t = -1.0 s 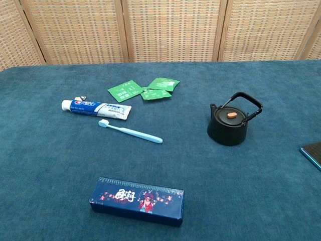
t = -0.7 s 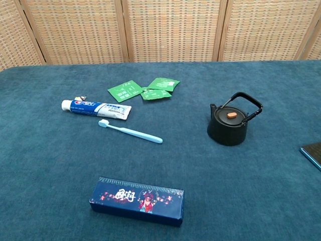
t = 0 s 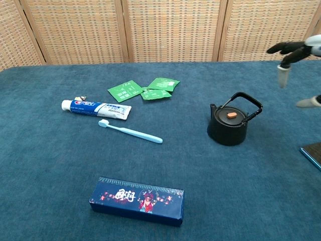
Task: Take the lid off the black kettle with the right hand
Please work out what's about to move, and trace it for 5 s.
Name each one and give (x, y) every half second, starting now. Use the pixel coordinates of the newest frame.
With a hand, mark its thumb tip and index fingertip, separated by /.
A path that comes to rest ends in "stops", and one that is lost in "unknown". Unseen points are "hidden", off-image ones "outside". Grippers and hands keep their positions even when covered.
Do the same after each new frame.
black kettle lid with orange knob: (231, 116) (231, 116) (231, 116) (231, 116) (231, 116) (231, 115) (232, 110) (235, 115) (231, 155) (228, 163) (228, 163)
five-fingered robot hand: (297, 104)/(282, 87) (239, 104)/(228, 95) (228, 114)/(221, 106) (232, 116)/(226, 110) (234, 117)/(229, 112) (234, 115)/(230, 110) (236, 109)/(231, 104) (240, 114)/(234, 109) (237, 156)/(227, 148) (246, 160)/(217, 135) (291, 114)/(248, 61)

